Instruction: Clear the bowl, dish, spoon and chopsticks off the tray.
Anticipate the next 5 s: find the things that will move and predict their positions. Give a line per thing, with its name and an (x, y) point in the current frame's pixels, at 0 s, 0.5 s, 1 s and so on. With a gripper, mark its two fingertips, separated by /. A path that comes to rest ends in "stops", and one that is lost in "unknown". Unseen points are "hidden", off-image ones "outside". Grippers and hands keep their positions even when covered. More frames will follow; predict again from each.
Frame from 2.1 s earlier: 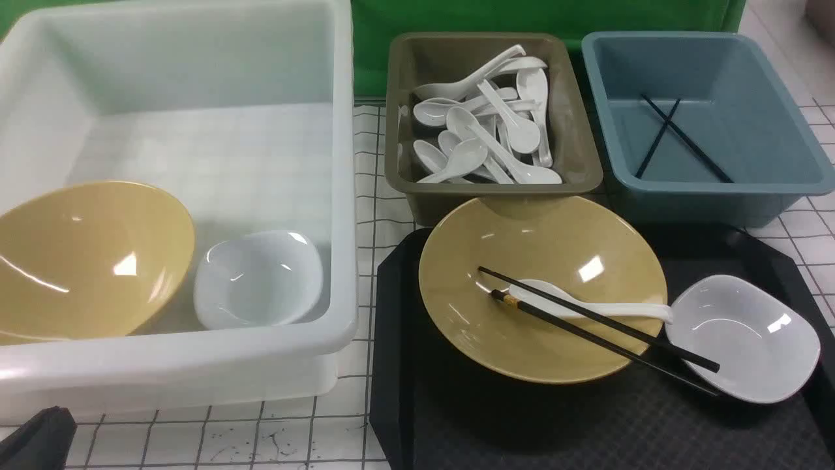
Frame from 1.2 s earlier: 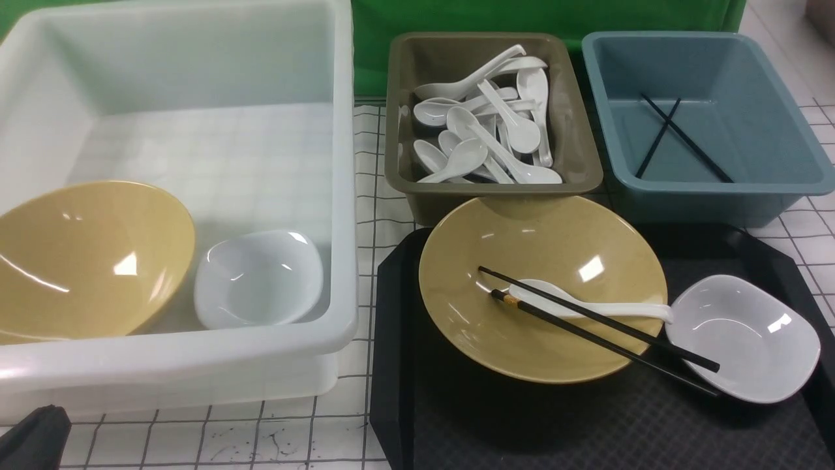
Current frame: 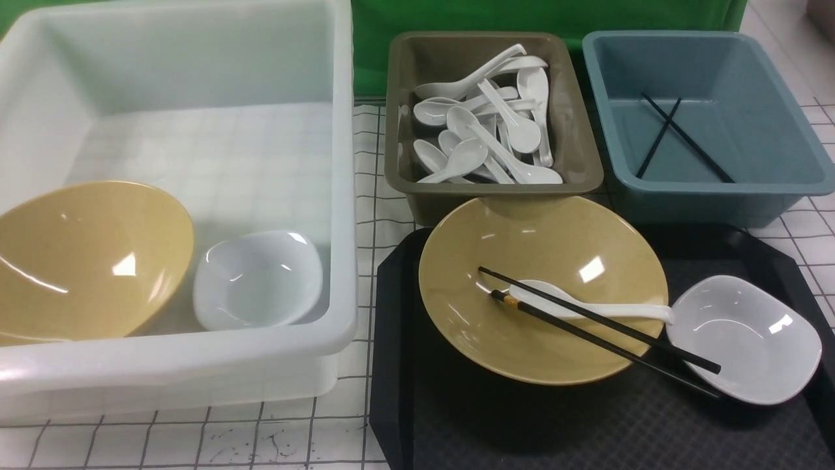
black chopstick: (599, 319) (599, 319) (599, 319) (599, 319) (599, 319) (606, 303) (614, 287) (626, 266) (696, 126) (683, 87) (664, 144)
white soup spoon: (584, 303) (584, 303) (584, 303) (584, 303) (584, 303) (583, 291) (581, 279) stops
robot's left gripper: outside (25, 97)/(25, 97) (454, 263)/(454, 264) (552, 255)/(558, 291) (542, 276)/(543, 308) (542, 286)/(540, 309) (543, 289)/(542, 297) (545, 282)/(545, 283) (675, 132)/(675, 133) (721, 102)/(722, 103) (742, 78)/(770, 110)
robot's right gripper: outside outside outside (834, 372)/outside (798, 377)/(804, 374) (798, 371)/(803, 369) stops

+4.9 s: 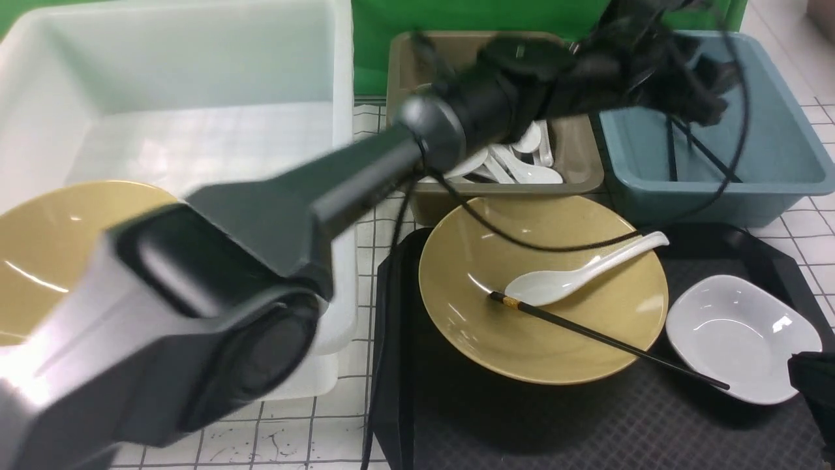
black chopstick with gold band: (609, 341) (609, 341) (609, 341) (618, 333) (662, 259) (711, 115) (697, 67) (693, 102) (678, 137) stops
white soup spoon: (581, 274) (581, 274) (581, 274) (579, 277) (578, 278) (578, 278) (578, 278) (578, 278) (578, 278) (579, 277) (570, 251)
robot's left gripper: (744, 54)/(781, 81) (586, 249)/(586, 250) (554, 301)/(558, 316) (547, 324)/(541, 350) (560, 320)/(559, 322) (781, 32)/(784, 34) (737, 83)/(741, 85) (725, 33)/(765, 59) (694, 219)/(694, 219) (606, 262)/(619, 301) (605, 260)/(609, 271)
robot's right gripper: (792, 368)/(800, 365) (791, 369)/(800, 366) (792, 365)/(802, 361) (792, 365)/(803, 361) (791, 365)/(803, 361) (788, 367)/(799, 363) (764, 377)/(775, 372) (764, 378)/(775, 372) (765, 369)/(778, 362) stops

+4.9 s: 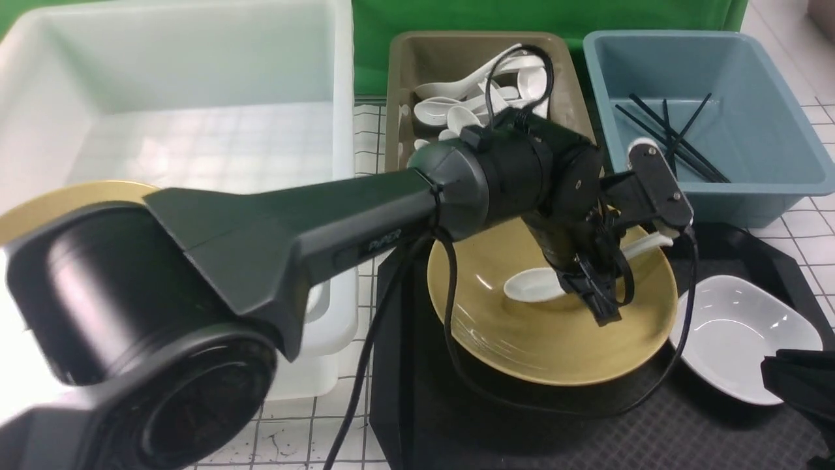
white soup spoon: (583, 270) (515, 172) (492, 154) stops
large tan bowl: (552, 289) (552, 289) (552, 289) (557, 294) (584, 320) (552, 280) (211, 125) (110, 184) (76, 252) (70, 260) (70, 260)
robot's left gripper: (599, 279)/(602, 290) (576, 56)/(583, 65) (467, 133)/(497, 152) (444, 234)/(473, 250) (482, 290)/(493, 295) (483, 227)/(483, 228) (111, 8)/(113, 9) outside outside (94, 133)/(99, 133) (176, 328)/(176, 328)
robot's right gripper: (764, 367)/(779, 360) (764, 368)/(780, 360) (764, 367)/(780, 359) (764, 367)/(780, 359) (764, 367)/(780, 359) (764, 367)/(781, 359) (763, 367)/(781, 358) (763, 367)/(781, 359) (761, 373)/(779, 366) outside (733, 362)/(742, 360)

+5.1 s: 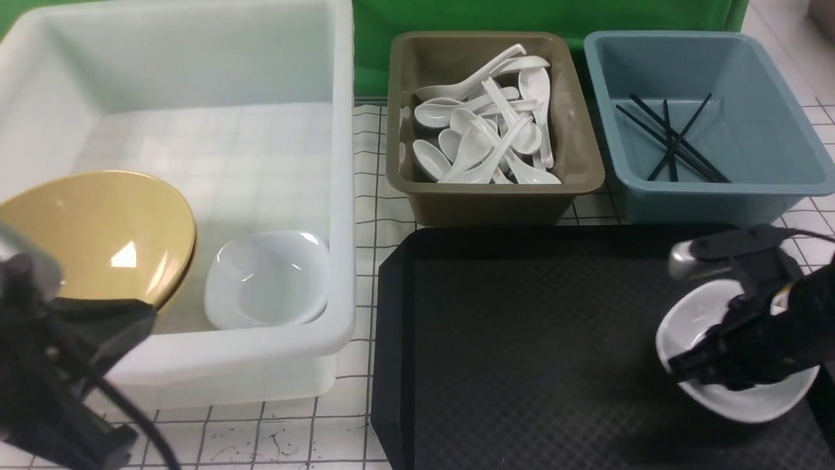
small white dish: (737, 351) (691, 375) (535, 320) (379, 266) (255, 229) (258, 267) (263, 286) (267, 279) stops
robot's left gripper: (146, 322)/(146, 322) (96, 306)/(96, 306) (59, 289)/(59, 289) outside outside outside outside stops
robot's right gripper: (697, 363)/(701, 363) (680, 327)/(698, 322) (696, 359)/(724, 355) (506, 95)/(512, 93) (312, 159)/(319, 158) (294, 147)/(329, 137) outside outside (784, 283)/(789, 280) (760, 333)/(764, 331) outside

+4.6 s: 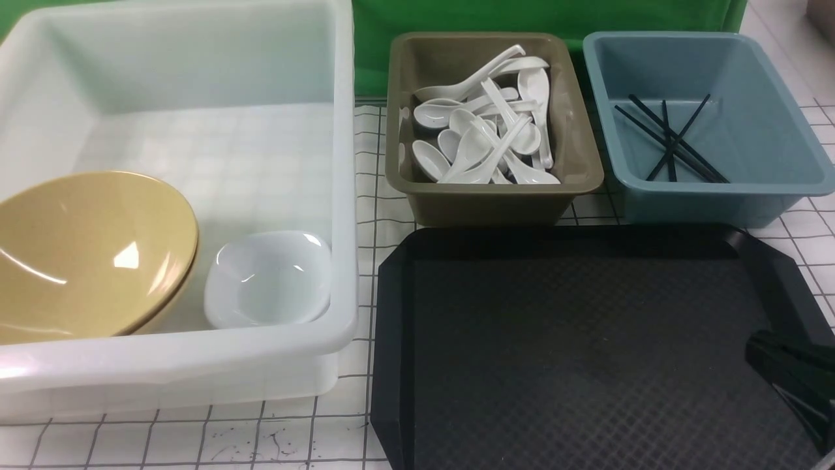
robot's left gripper: outside outside outside outside outside outside outside outside (15, 393)/(15, 393) (72, 418)/(72, 418) (68, 419)/(68, 419)
robot's right gripper: (760, 336)/(765, 334) outside outside stops

